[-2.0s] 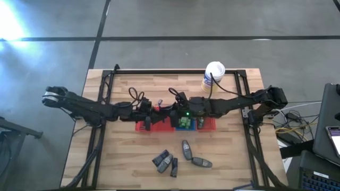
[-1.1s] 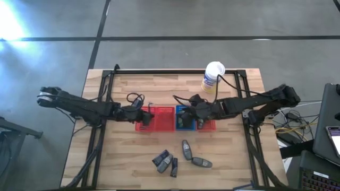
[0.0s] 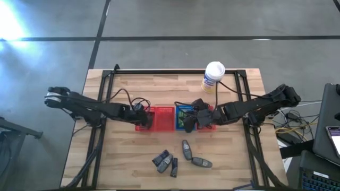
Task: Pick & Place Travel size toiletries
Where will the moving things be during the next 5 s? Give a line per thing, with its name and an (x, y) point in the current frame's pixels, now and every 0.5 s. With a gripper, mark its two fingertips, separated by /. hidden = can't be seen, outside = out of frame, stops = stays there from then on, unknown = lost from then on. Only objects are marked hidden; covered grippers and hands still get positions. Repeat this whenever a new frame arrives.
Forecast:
robot's left gripper: (147, 120)/(150, 121) (152, 111)/(154, 113) (152, 111)/(155, 112) (152, 111)/(155, 112) (152, 111)/(155, 112) (152, 111)/(155, 112) (152, 111)/(155, 112) (154, 121)/(155, 123) (150, 131)/(153, 135) stops
robot's right gripper: (180, 118)/(185, 113) (180, 119)/(186, 114) (179, 120)/(186, 114) (179, 120)/(187, 113) (179, 120)/(186, 114) (179, 120)/(187, 113) (179, 120)/(186, 114) (179, 120)/(187, 113) (179, 120)/(186, 113) (180, 128)/(186, 122) (182, 136)/(186, 130)

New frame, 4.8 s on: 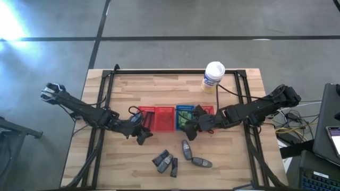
gray travel bottle: (202, 162) (202, 162) (202, 162) (202, 162) (202, 162) (202, 162) hidden hidden (198, 158) (203, 132) (203, 120)
robot's right gripper: (180, 129)/(186, 124) (194, 157)/(196, 148) (201, 163)/(205, 154) (200, 167)/(202, 155) (201, 169)/(201, 155) (199, 167)/(200, 153) (197, 169)/(198, 156) (195, 171)/(196, 158) (197, 166)/(199, 158) (207, 132)/(214, 129) (205, 116)/(211, 116)

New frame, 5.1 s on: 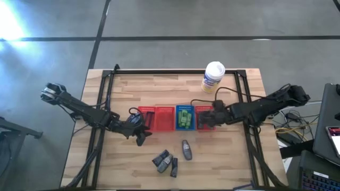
robot's right gripper: (204, 116)/(211, 116) (205, 118)/(206, 111) (196, 112)/(201, 108) (197, 115)/(203, 113) (196, 115)/(204, 115) (194, 115)/(203, 114) (195, 115)/(203, 114) (200, 115)/(209, 113) (187, 136)/(197, 132) (182, 154)/(192, 148) (184, 154)/(191, 150)

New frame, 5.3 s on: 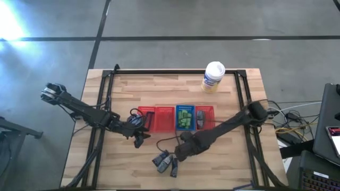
gray travel bottle: (189, 146) (207, 119) stops
robot's left gripper: (149, 130)/(151, 135) (149, 130)/(151, 135) (149, 131)/(151, 135) (149, 131)/(151, 135) (148, 132)/(151, 136) (145, 136)/(147, 140) (142, 138)/(143, 143) stops
robot's right gripper: (185, 150)/(190, 147) (203, 121)/(210, 120) (206, 120)/(215, 120) (194, 127)/(204, 124) (181, 150)/(189, 144) (174, 166)/(183, 161) (174, 164)/(182, 162) (172, 161)/(181, 160) (170, 163)/(178, 162) (168, 167)/(179, 166) (172, 170)/(183, 169)

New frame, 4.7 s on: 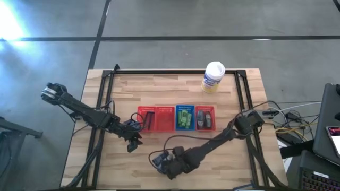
black travel tube: hidden hidden hidden hidden hidden (161, 152) (161, 152) (161, 152) (160, 150) (159, 150) (154, 153)
robot's left gripper: (142, 138)/(143, 143) (142, 138)/(143, 143) (143, 138)/(143, 144) (149, 143)/(147, 149) (151, 145)/(147, 152) (158, 145)/(154, 151) (161, 146)/(157, 153) (164, 145)/(158, 154) (162, 146)/(159, 152) (160, 147)/(158, 151) (160, 146)/(159, 148)
robot's right gripper: (170, 168)/(181, 167) (172, 170)/(182, 169) (177, 172)/(182, 171) (174, 165)/(176, 165) (164, 160)/(166, 159) (164, 158)/(165, 157) (164, 158)/(165, 157) (164, 159)/(166, 158) (164, 157)/(165, 156) (163, 154)/(165, 153) (163, 152)/(167, 150)

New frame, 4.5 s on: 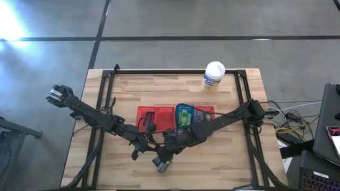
black travel tube: (159, 150) (154, 153) (148, 156) (145, 158) (146, 158) (147, 158) (151, 159) (157, 123) (166, 114) (167, 119) (167, 121)
robot's left gripper: (160, 147)/(158, 151) (160, 146)/(159, 148) (146, 146)/(144, 150) (146, 147)/(145, 156) (142, 153)/(143, 163) (144, 152)/(147, 162) (145, 151)/(146, 154) (157, 125)/(158, 127) (166, 114)/(168, 115) (166, 117)/(170, 118) (156, 137)/(159, 141)
robot's right gripper: (163, 154)/(165, 153) (163, 152)/(167, 150) (168, 153)/(172, 151) (179, 152)/(186, 147) (191, 151)/(198, 142) (189, 147)/(197, 138) (186, 136)/(195, 127) (194, 115)/(202, 109) (200, 112)/(208, 107) (200, 116)/(211, 109) (201, 118)/(212, 111)

